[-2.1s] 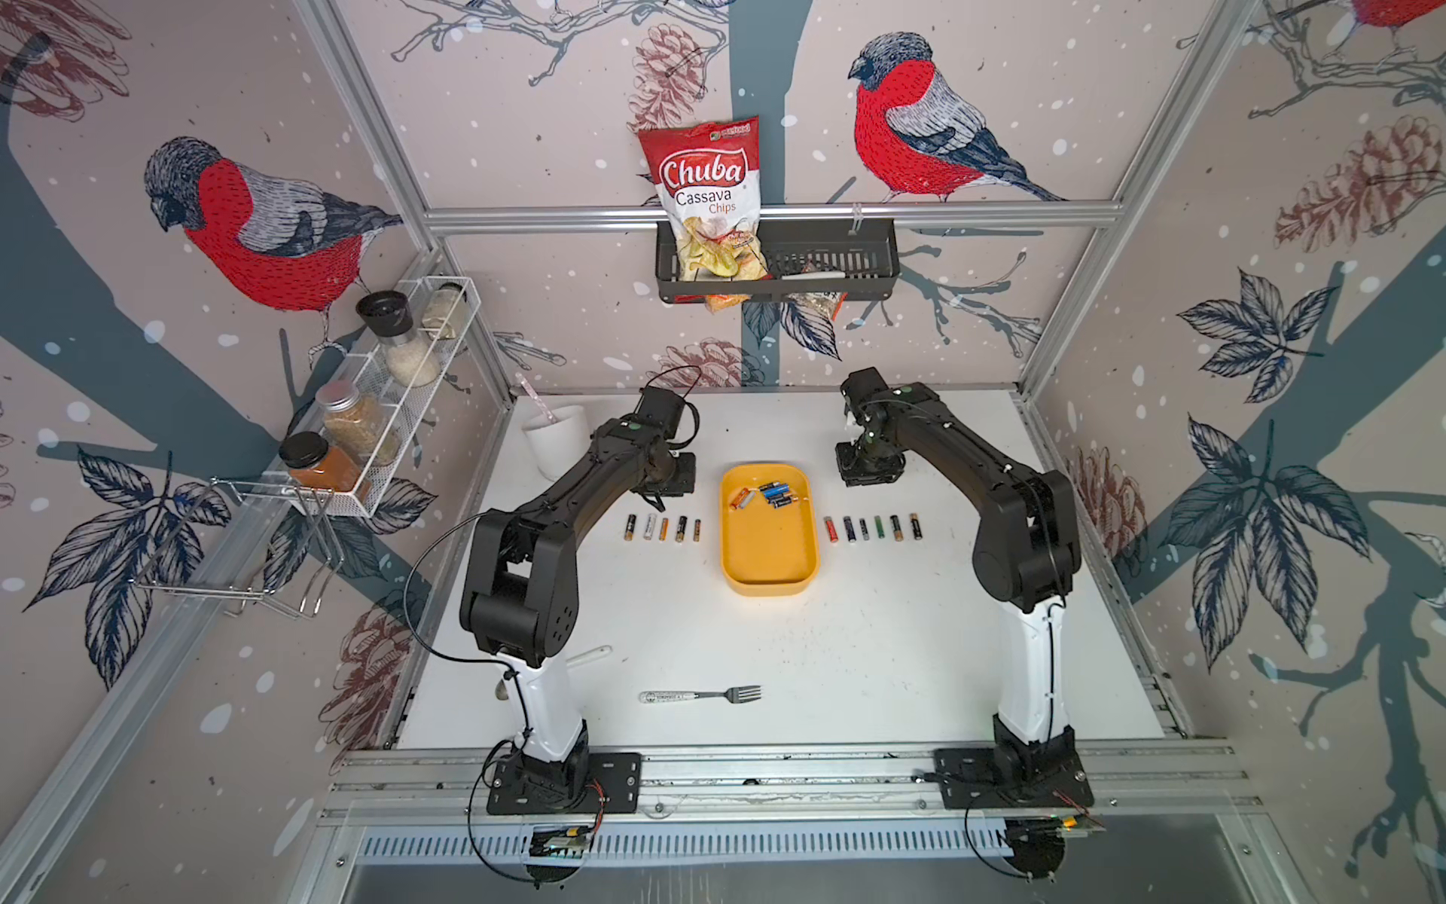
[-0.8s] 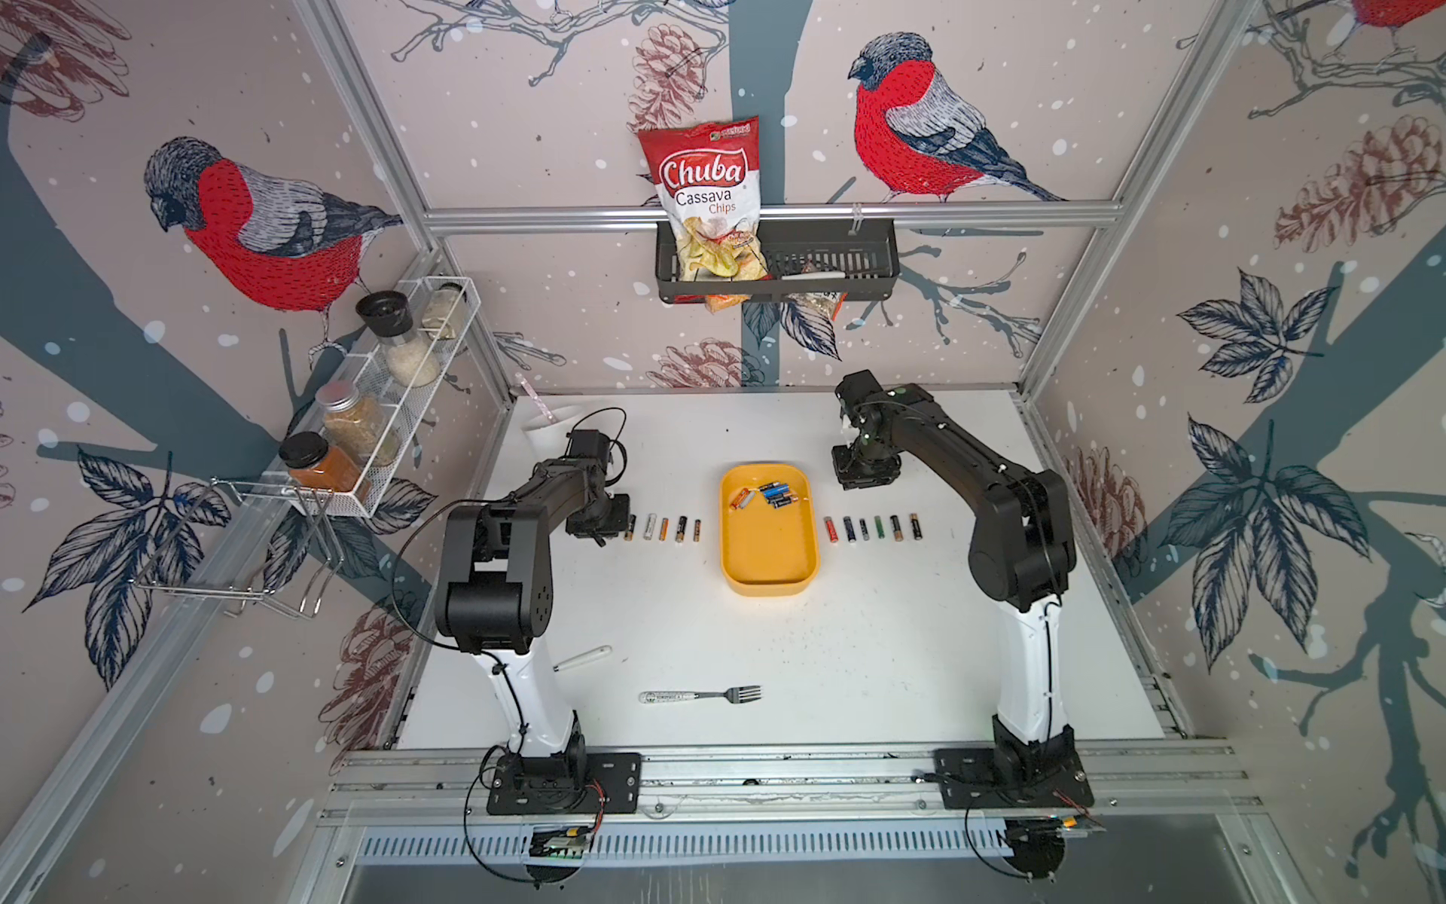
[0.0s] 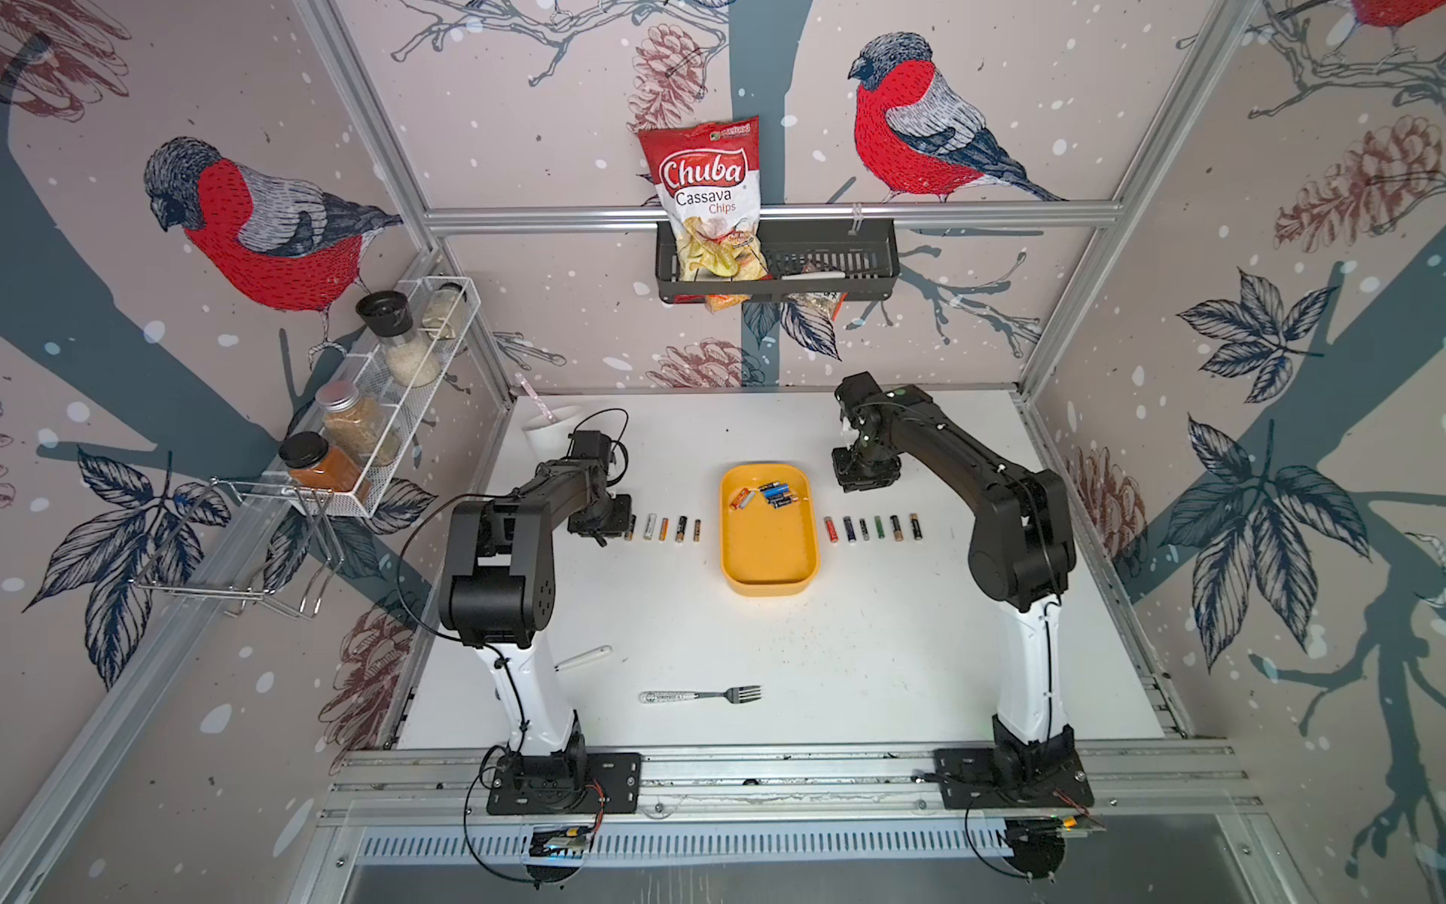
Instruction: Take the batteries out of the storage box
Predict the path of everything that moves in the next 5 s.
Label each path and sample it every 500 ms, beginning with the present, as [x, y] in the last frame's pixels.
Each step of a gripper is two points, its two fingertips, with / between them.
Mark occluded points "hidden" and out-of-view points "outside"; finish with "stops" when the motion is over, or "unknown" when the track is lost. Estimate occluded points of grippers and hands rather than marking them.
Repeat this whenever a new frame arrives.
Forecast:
robot's left gripper: [606, 530]/[618, 530] [605, 530]/[619, 530] [602, 520]/[617, 519] [598, 498]/[615, 497] [617, 500]/[633, 500] stops
robot's right gripper: [844, 489]/[859, 488] [844, 491]/[859, 490] [840, 482]/[856, 480] [798, 474]/[813, 471] [783, 494]/[803, 488] [782, 498]/[805, 491] [779, 507]/[803, 499] [766, 514]/[789, 506] stops

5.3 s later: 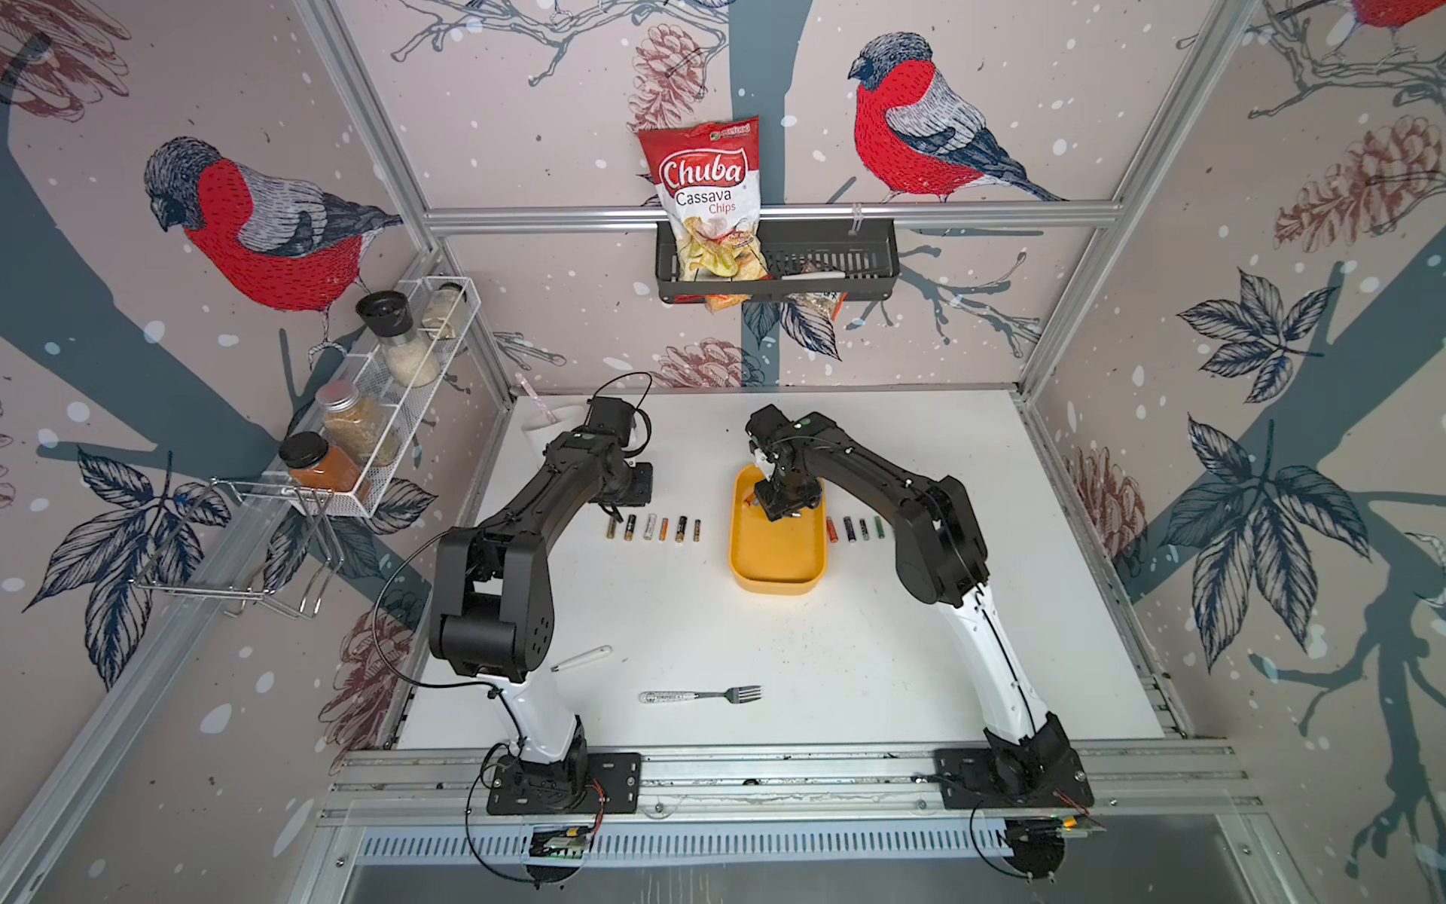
robot's right gripper: [769, 518]/[791, 507] [774, 522]/[788, 515] [778, 521]/[785, 518] [777, 511]/[784, 508] [799, 481]/[807, 479] [840, 504]/[848, 504] [838, 554]/[846, 554] [834, 567]/[842, 567] stops

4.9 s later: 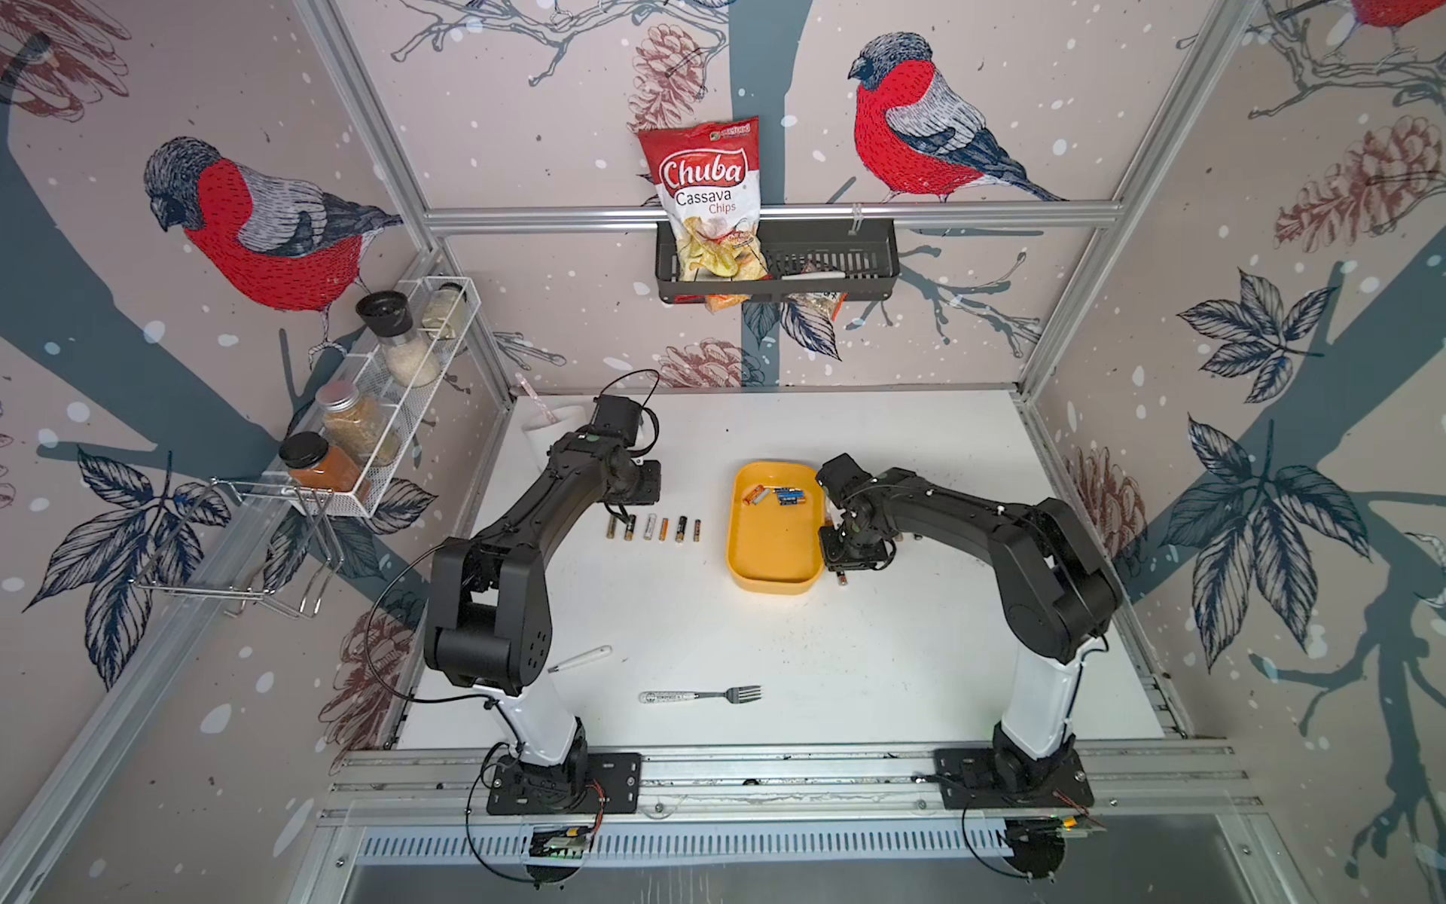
robot's left gripper: [636, 492]/[653, 492] [651, 474]/[669, 475] [733, 466]/[751, 470] [772, 487]/[788, 492] [791, 486]/[805, 494] [792, 493]/[806, 502] [788, 502]/[799, 508] [786, 504]/[794, 508] [782, 497]/[790, 500] [745, 485]/[754, 488] [702, 527]/[711, 528]
robot's right gripper: [830, 568]/[845, 567] [832, 550]/[849, 549] [853, 523]/[870, 523] [873, 515]/[890, 516] [877, 514]/[894, 515] [882, 515]/[899, 516] [882, 515]/[900, 516] [883, 516]/[900, 517] [866, 502]/[883, 503] [851, 492]/[868, 492] [841, 490]/[858, 489]

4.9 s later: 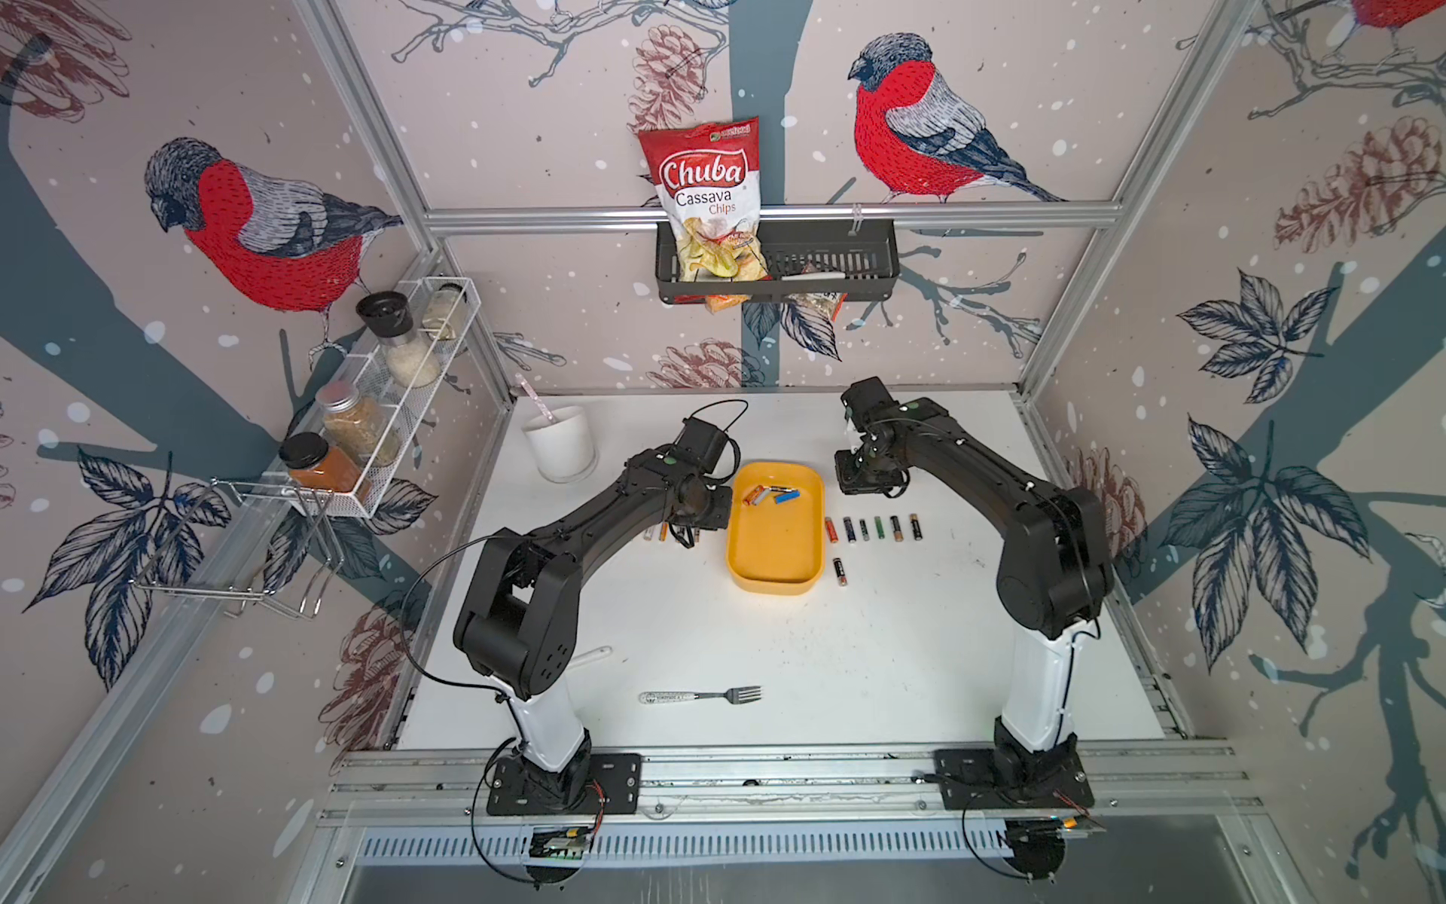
robot's left gripper: [707, 516]/[717, 517] [693, 550]/[702, 551] [692, 560]/[701, 560] [691, 561]/[700, 561] [689, 562]/[700, 562] [684, 559]/[702, 558] [680, 546]/[699, 546] [666, 538]/[686, 537] stops
robot's right gripper: [842, 489]/[859, 488] [840, 493]/[857, 492] [841, 494]/[858, 493] [842, 497]/[859, 496] [842, 498]/[859, 497] [842, 498]/[859, 496] [826, 481]/[843, 479] [782, 484]/[800, 480] [769, 495]/[793, 487] [760, 496]/[785, 486] [760, 507]/[786, 496]

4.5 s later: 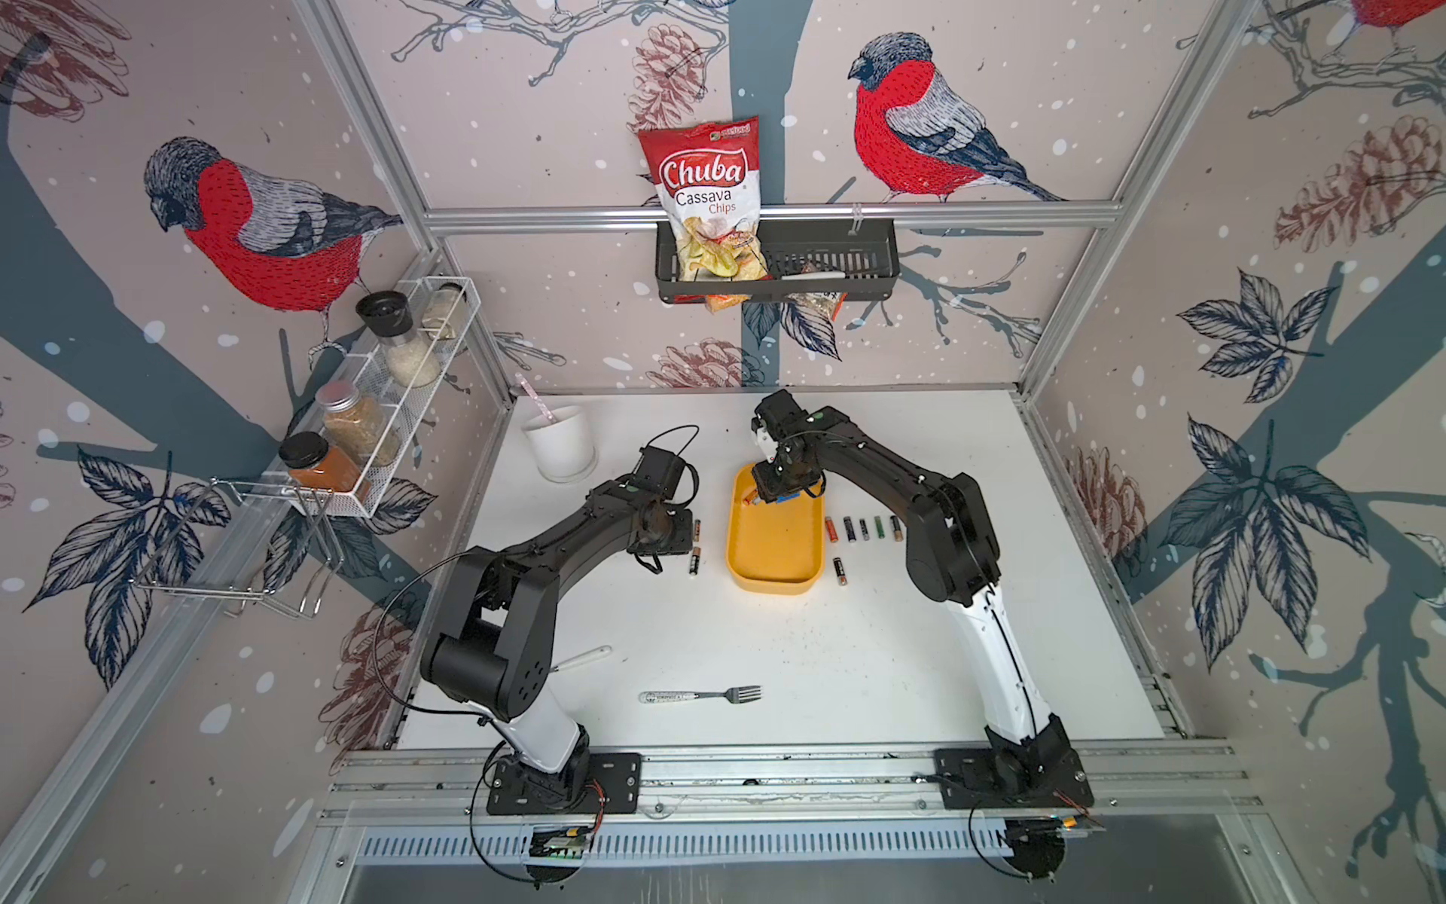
robot's right gripper: [760, 496]/[785, 486] [760, 507]/[786, 496] [767, 514]/[784, 507] [772, 513]/[781, 509] [771, 508]/[779, 505] [786, 488]/[795, 486] [840, 514]/[850, 512] [853, 559]/[863, 558] stops

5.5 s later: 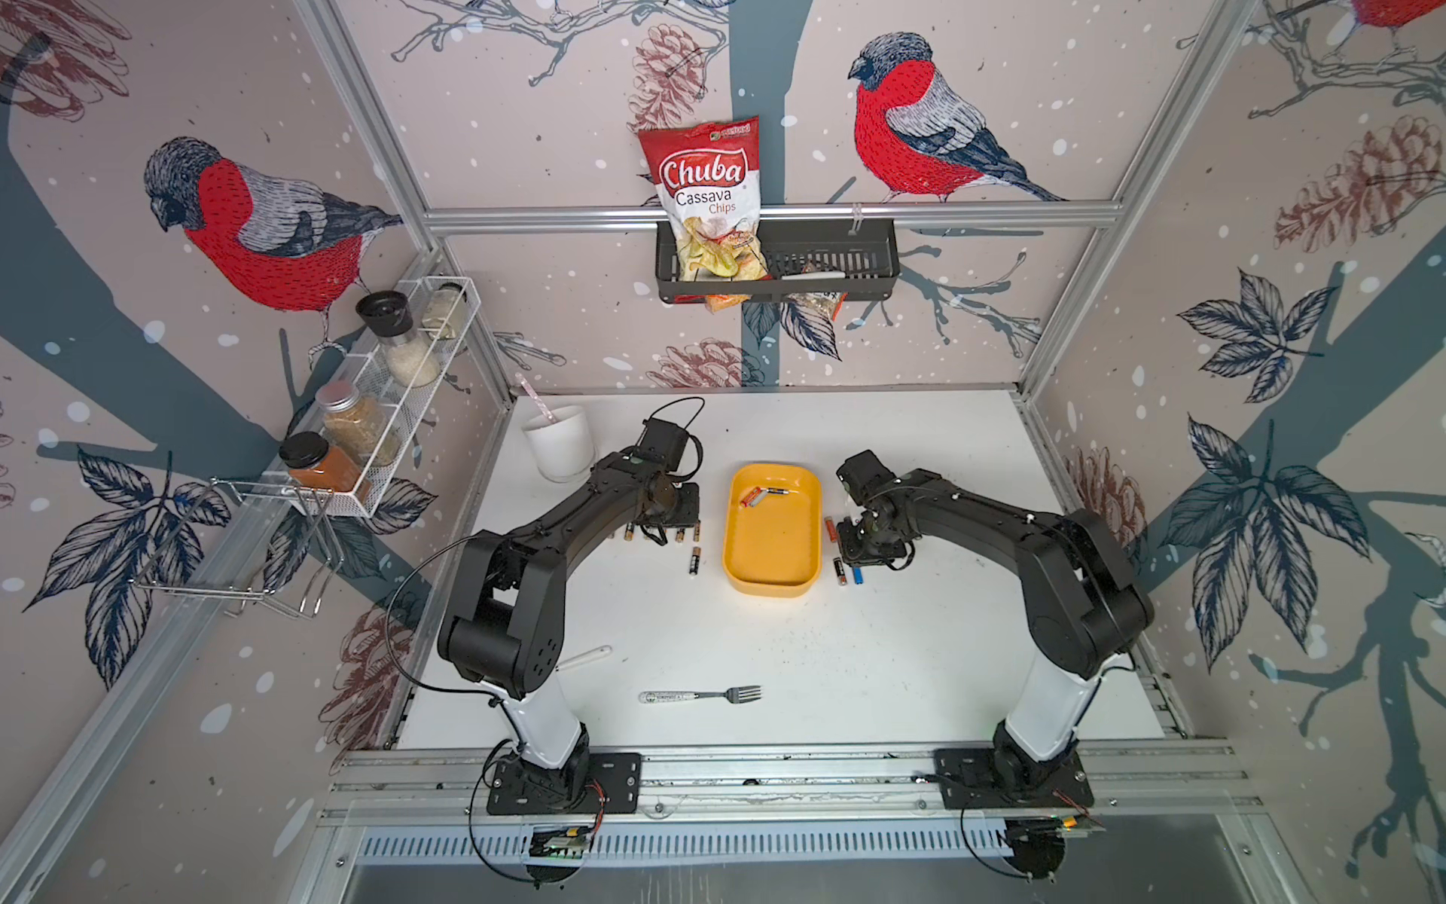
robot's left gripper: [672, 515]/[691, 515] [711, 473]/[731, 475] [747, 478]/[765, 482] [752, 489]/[769, 494] [753, 496]/[770, 501] [756, 499]/[767, 503] [760, 502]/[766, 503] [759, 500]/[765, 502] [745, 496]/[751, 498] [707, 499]/[713, 499] [682, 531]/[688, 531]
robot's right gripper: [847, 561]/[862, 560] [851, 525]/[866, 525] [861, 515]/[876, 514] [867, 516]/[882, 516] [871, 520]/[886, 520] [871, 521]/[886, 521] [873, 523]/[888, 522] [870, 520]/[885, 519] [862, 511]/[877, 511] [849, 502]/[864, 501] [827, 488]/[842, 486]

